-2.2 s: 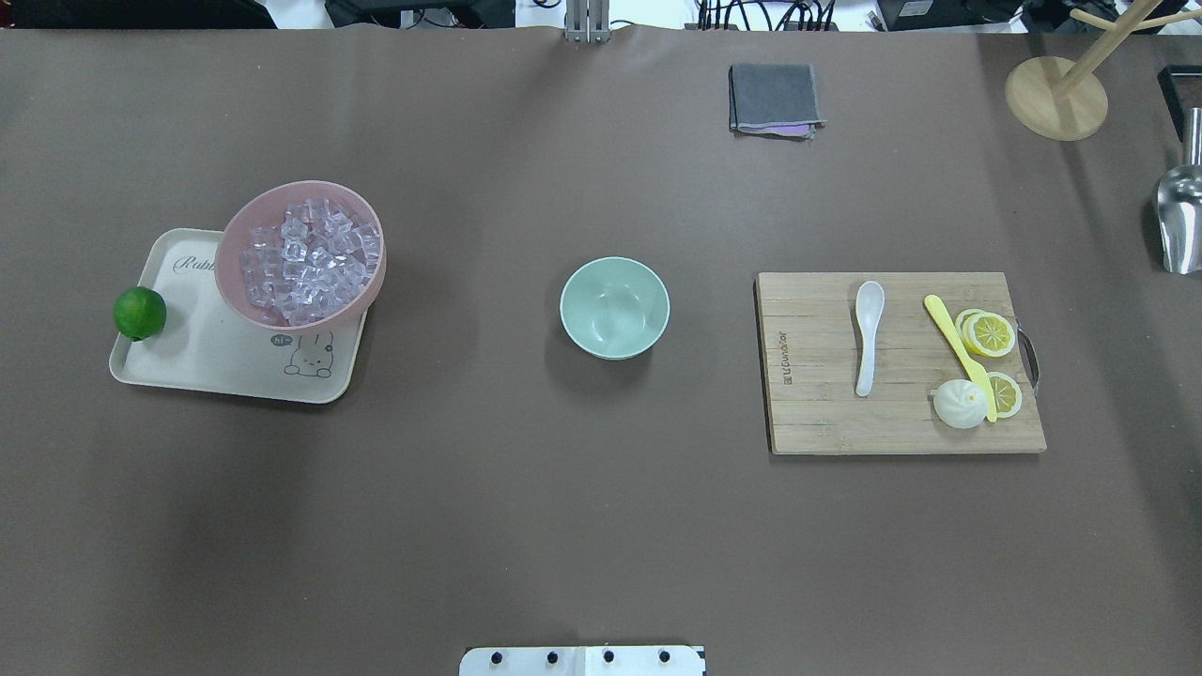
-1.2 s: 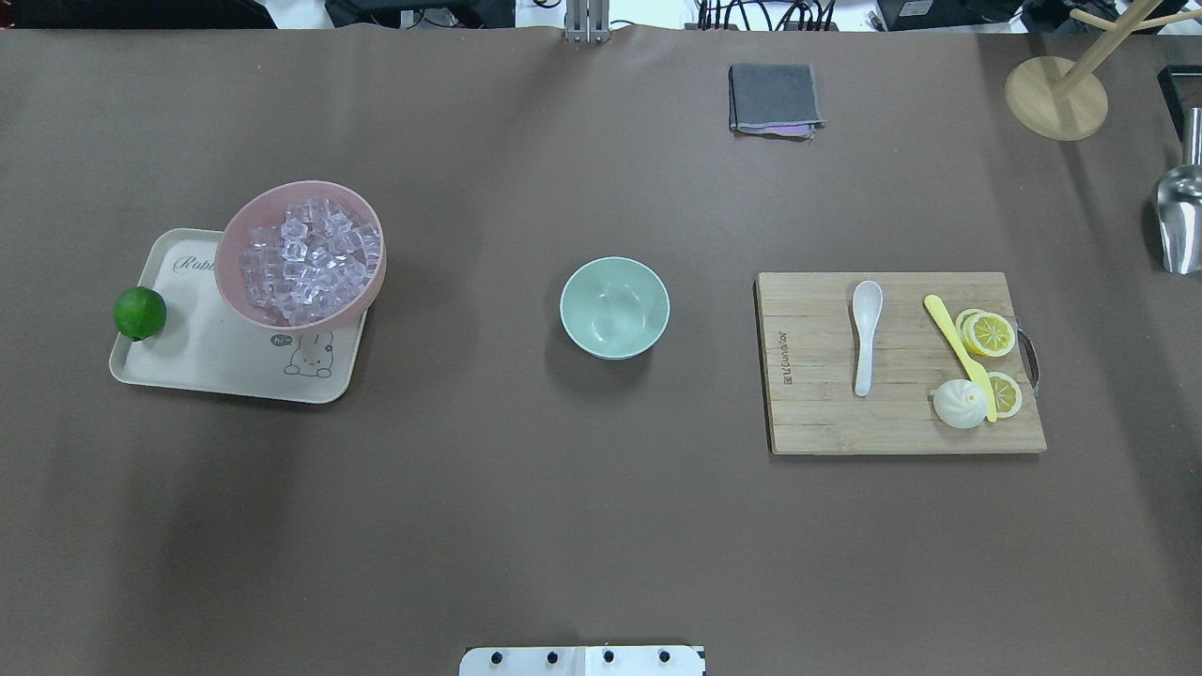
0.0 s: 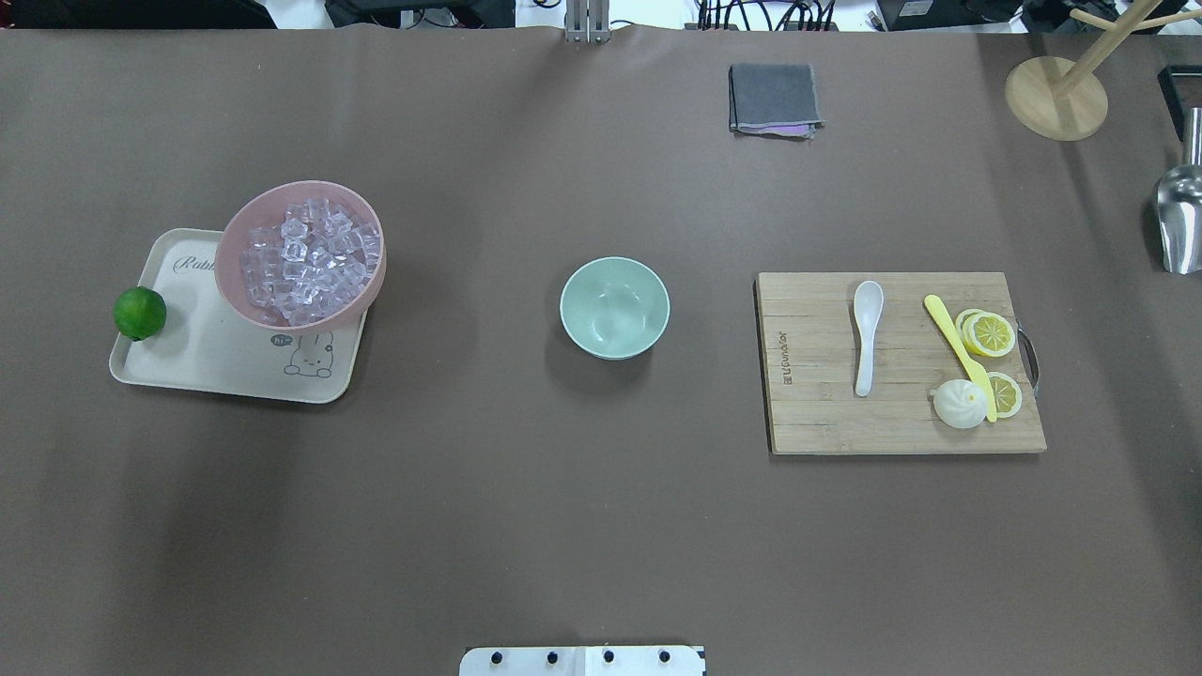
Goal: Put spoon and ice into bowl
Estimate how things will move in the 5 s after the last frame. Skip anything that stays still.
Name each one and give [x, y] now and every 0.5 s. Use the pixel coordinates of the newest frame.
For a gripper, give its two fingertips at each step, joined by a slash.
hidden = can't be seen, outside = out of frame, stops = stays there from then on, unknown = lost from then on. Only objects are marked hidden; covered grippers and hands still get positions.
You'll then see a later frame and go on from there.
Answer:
robot's left gripper: outside outside outside outside outside outside outside/[0, 173] [70, 214]/[143, 198] [184, 236]/[254, 224] [261, 258]/[327, 252] [289, 266]/[343, 261]

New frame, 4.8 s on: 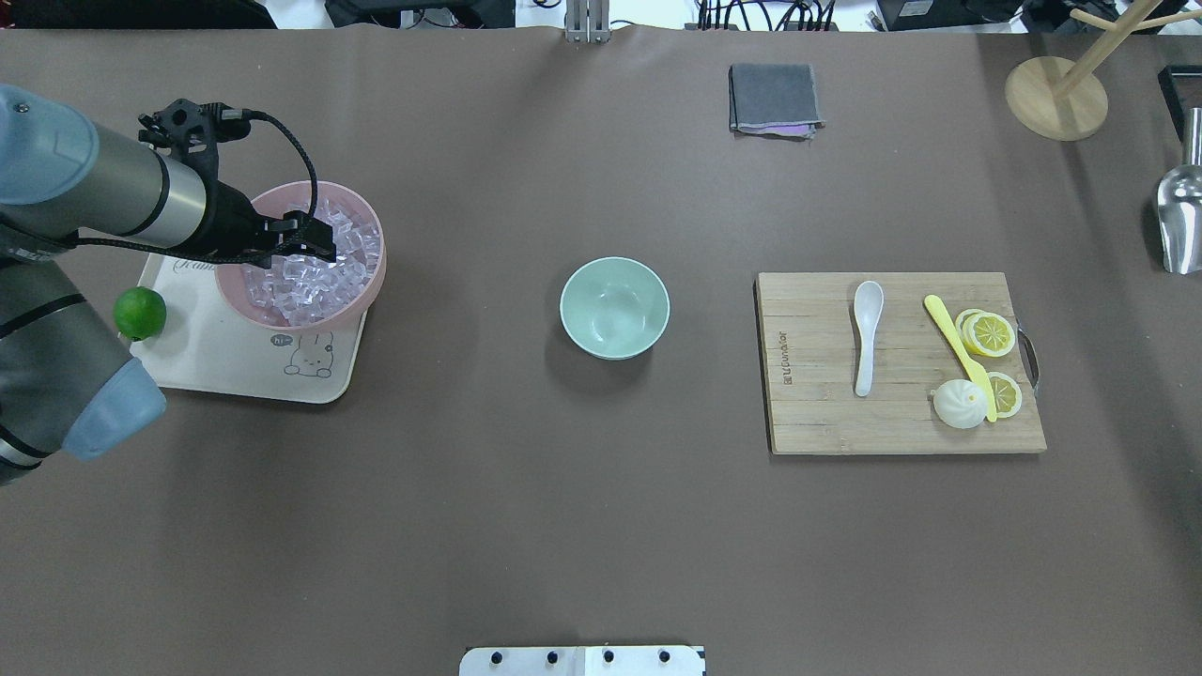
robot's left gripper: [279, 263]/[337, 258] [288, 264]/[345, 251] [271, 252]/[325, 219] [267, 252]/[318, 211] [281, 272]/[325, 228] [311, 299]/[352, 253] [307, 291]/[348, 245] [297, 277]/[336, 231] [304, 283]/[342, 237] [313, 290]/[349, 244] [313, 287]/[342, 252]

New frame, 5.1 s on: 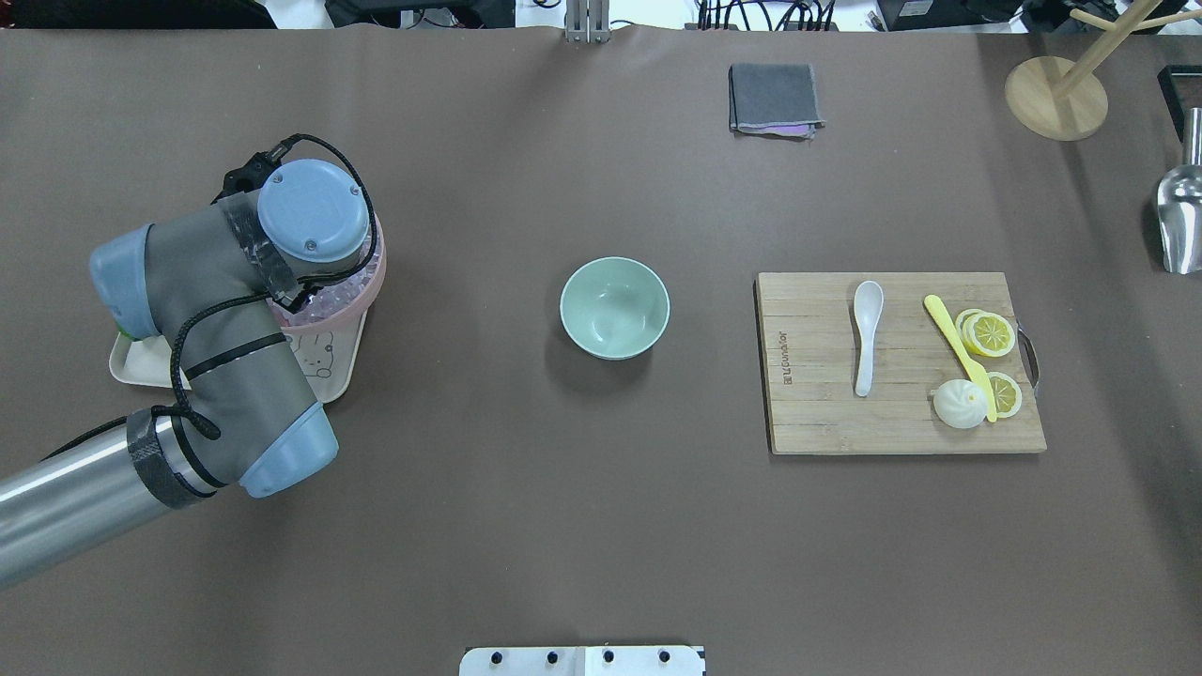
robot's left gripper: [313, 286]/[340, 254] [318, 277]/[331, 261] [285, 240]/[301, 224] [328, 183]/[345, 166] [455, 184]/[471, 167] [538, 223]/[553, 207] [577, 269]/[592, 254] [600, 288]/[614, 274] [615, 293]/[629, 279] stops
robot's right gripper: outside outside outside outside [1096, 261]/[1162, 268] [979, 298]/[1046, 308] [907, 329]/[975, 338] [857, 340]/[926, 349] [842, 340]/[911, 349] [836, 337]/[898, 345] [840, 341]/[894, 348]

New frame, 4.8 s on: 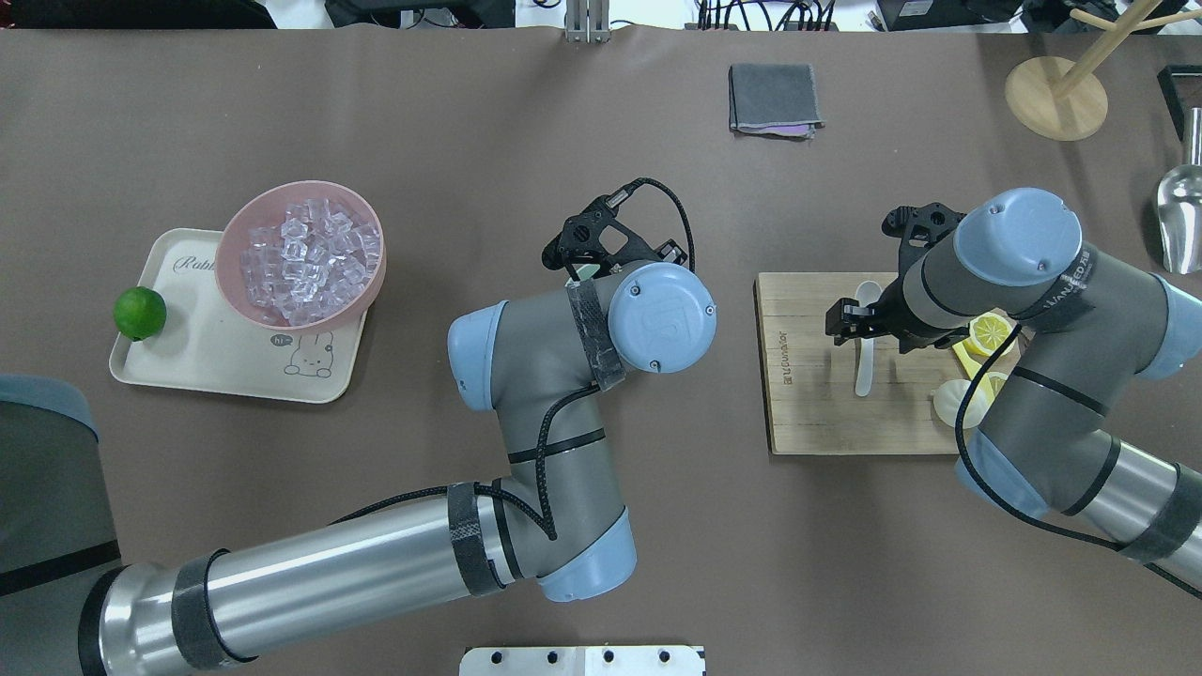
white ceramic spoon: [868, 332] [868, 332] [867, 332] [859, 321] [826, 302] [753, 295] [677, 303] [622, 318] [599, 322] stops
robot's left gripper: [620, 292]/[635, 279] [615, 294]/[630, 280] [598, 305]/[644, 265] [586, 305]/[644, 260] [437, 260]/[522, 242] [309, 210]/[401, 222] [242, 165]/[338, 182] [210, 145]/[309, 161] [205, 143]/[304, 158] [150, 128]/[250, 136] [65, 133]/[158, 138]
robot's right gripper: [838, 340]/[896, 348] [846, 343]/[883, 347] [857, 346]/[872, 348] [850, 335]/[864, 337] [813, 309]/[827, 311] [727, 307]/[741, 309] [639, 312]/[654, 313] [597, 321]/[613, 321] [588, 322]/[649, 323] [715, 256]/[791, 243] [870, 238]/[948, 222]

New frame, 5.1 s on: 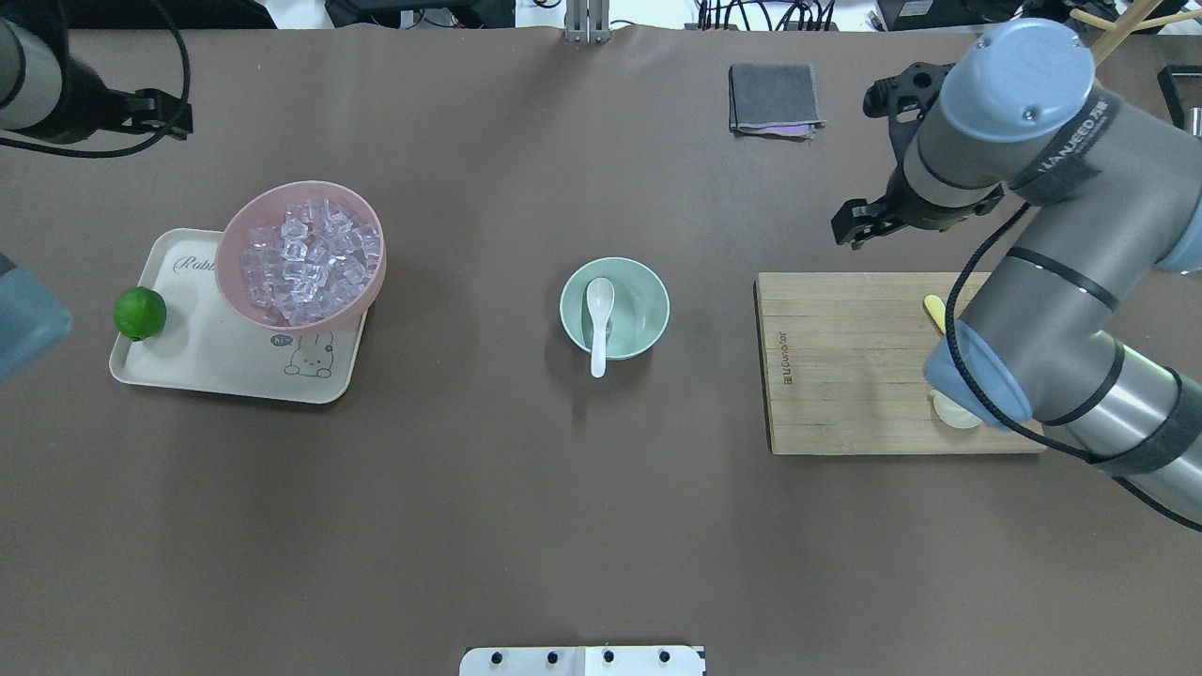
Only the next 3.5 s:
robot's left gripper: [35, 138]/[128, 146] outside outside outside outside outside outside outside
robot's right gripper: [895, 231]/[974, 215] [1094, 239]/[1173, 223] outside outside outside stops

